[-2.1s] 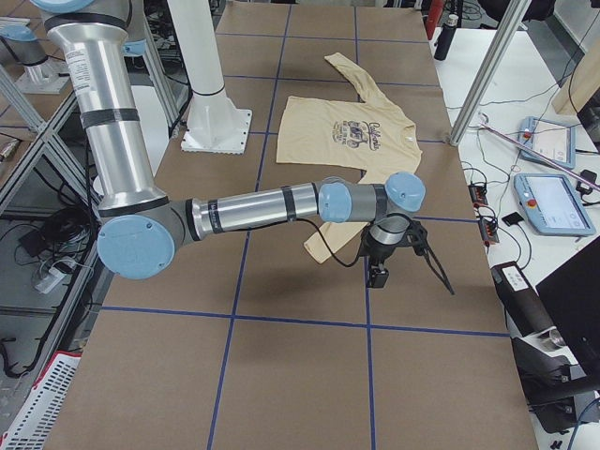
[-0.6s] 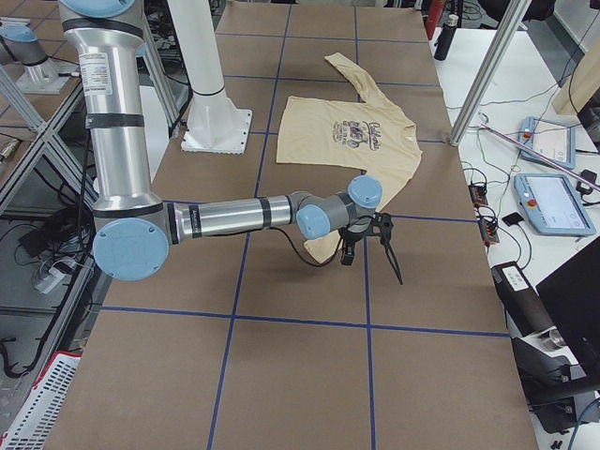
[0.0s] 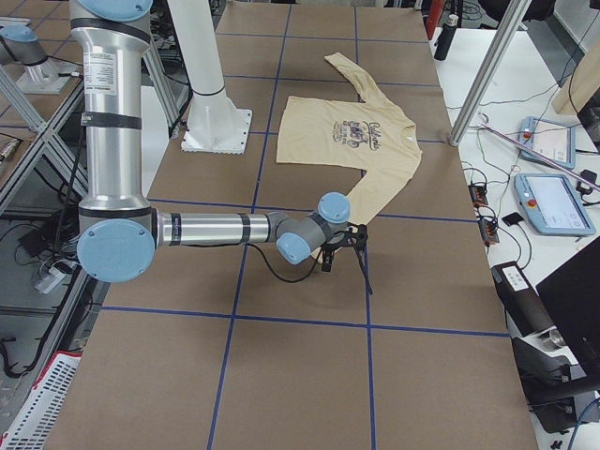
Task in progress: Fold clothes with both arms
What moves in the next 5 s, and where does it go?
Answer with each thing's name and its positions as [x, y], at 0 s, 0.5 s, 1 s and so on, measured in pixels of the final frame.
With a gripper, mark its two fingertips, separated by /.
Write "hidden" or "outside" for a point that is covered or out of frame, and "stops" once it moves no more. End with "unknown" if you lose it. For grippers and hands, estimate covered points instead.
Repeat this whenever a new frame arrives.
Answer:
pale yellow long-sleeved shirt: [356, 146] [356, 146] [356, 146] [356, 146] [357, 144] [356, 140] [354, 135] [353, 130] stops
robot's left gripper: outside outside outside outside outside outside outside outside [347, 16]/[344, 20] [352, 33]/[348, 39] [350, 41]/[347, 46]
robot's right gripper: [330, 242]/[327, 266] [326, 246]/[323, 268] [325, 249]/[322, 266] [323, 253]/[323, 253] [340, 211]/[340, 211] [374, 133]/[374, 133] [379, 74]/[379, 74] [375, 63]/[374, 69] [383, 48]/[378, 66] [375, 89]/[370, 110] [368, 121]/[363, 144]

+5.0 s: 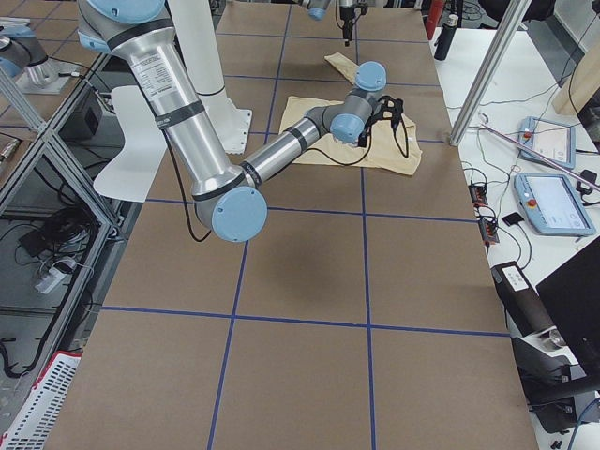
robot's left gripper: [350, 42]/[347, 47] [346, 47]/[343, 51] [342, 51]/[340, 54] [339, 52]/[337, 55] [337, 53]/[336, 56] [335, 55]/[335, 55] [336, 52]/[336, 52] [349, 69]/[349, 69] [355, 103]/[355, 103] [357, 120]/[362, 119] [348, 105]/[355, 102]
robot's right gripper: [368, 121]/[363, 144] [367, 127]/[362, 150] [366, 128]/[361, 151] [365, 129]/[360, 151] [364, 129]/[360, 151] [364, 130]/[360, 152] [366, 137]/[361, 160] [365, 173]/[363, 197] [367, 194]/[366, 219] [367, 189]/[364, 214] [335, 151]/[326, 171]

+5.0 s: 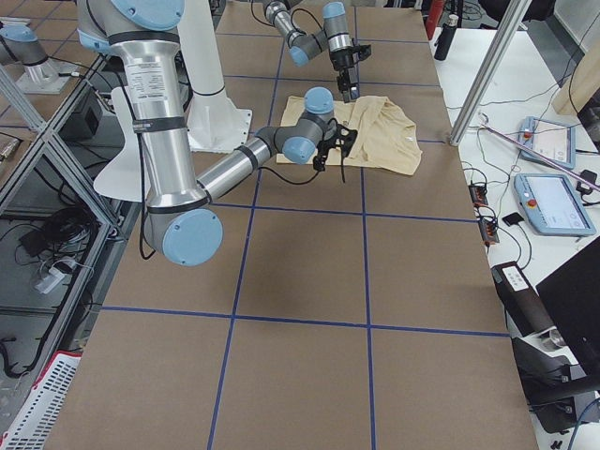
robot's right gripper: [334, 150]/[324, 170] [293, 141]/[281, 158] [286, 149]/[273, 165] [284, 151]/[271, 166] [282, 154]/[274, 163] [278, 158]/[278, 158] [278, 159]/[278, 159] [281, 156]/[275, 163] [283, 152]/[271, 165] [282, 155]/[273, 164] [278, 160]/[278, 160]

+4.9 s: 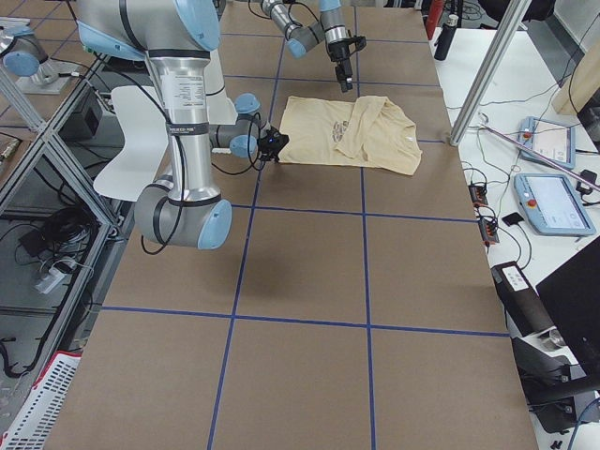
robot's left gripper: [345, 93]/[350, 90] [344, 94]/[349, 92] [319, 92]/[323, 95] [302, 88]/[305, 92] [295, 86]/[297, 90] [289, 91]/[291, 95] [288, 94]/[290, 98] [288, 96]/[290, 99] [289, 97]/[289, 97] [288, 92]/[288, 92] [284, 82]/[284, 82]
robot's right gripper: [279, 158]/[276, 163] [278, 158]/[278, 158] [278, 155]/[278, 156] [279, 156]/[278, 156] [278, 156]/[278, 156] [278, 156]/[278, 156] [278, 156]/[278, 156] [278, 157]/[278, 157] [278, 156]/[278, 156] [278, 155]/[278, 155] [277, 148]/[277, 148]

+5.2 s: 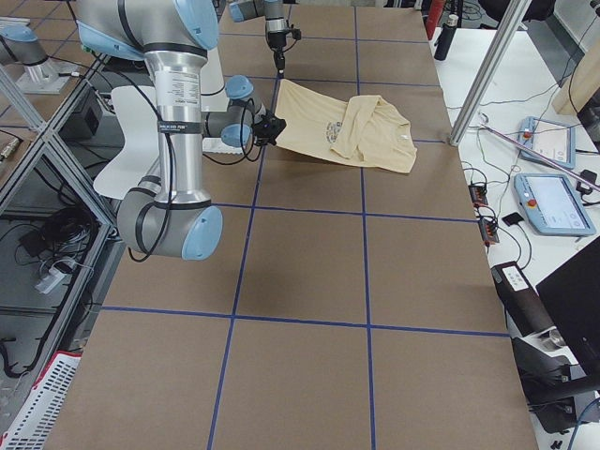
pale yellow long-sleeved shirt: [344, 129] [346, 129] [350, 129] [356, 130] [361, 131] [363, 132] stops
robot's left gripper: [282, 79]/[282, 79] [275, 68]/[275, 68] [294, 65]/[294, 65] [324, 69]/[325, 69] [351, 69]/[351, 69] [371, 83]/[371, 83] [378, 87]/[378, 87] [379, 89]/[379, 89] [379, 90]/[379, 90] [383, 81]/[386, 83] [384, 73]/[387, 74]
robot's right gripper: [275, 144]/[275, 144] [276, 135]/[276, 136] [306, 134]/[306, 134] [340, 136]/[340, 136] [370, 146]/[370, 147] [388, 157]/[388, 157] [395, 162]/[395, 162] [398, 161]/[398, 161] [400, 163]/[399, 164] [409, 151]/[401, 160] [397, 141]/[384, 156]

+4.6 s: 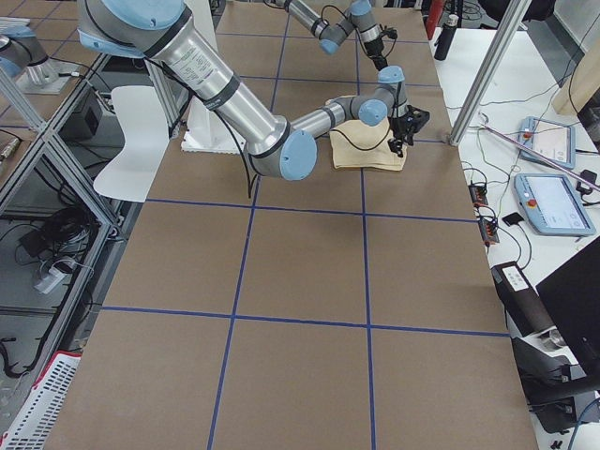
pale yellow long-sleeved shirt: [367, 134] [367, 134] [367, 134] [367, 134] [367, 134] [367, 134] [367, 134] [367, 134] [367, 133] [351, 139] [335, 145]
robot's left gripper: [384, 79]/[387, 81] [384, 72]/[387, 74] [383, 72]/[386, 73] [380, 69]/[383, 70] [378, 66]/[381, 67] [378, 65]/[381, 66] [378, 64]/[381, 66] [378, 65]/[381, 66] [378, 65]/[381, 66] [377, 65]/[380, 67] [373, 65]/[375, 66]
robot's right gripper: [410, 148]/[401, 158] [391, 140]/[378, 156] [360, 137]/[344, 153] [350, 138]/[333, 153] [349, 153]/[332, 166] [348, 157]/[333, 169] [345, 158]/[330, 170] [342, 163]/[334, 169] [338, 163]/[337, 163] [317, 154]/[316, 155] [280, 148]/[280, 148]

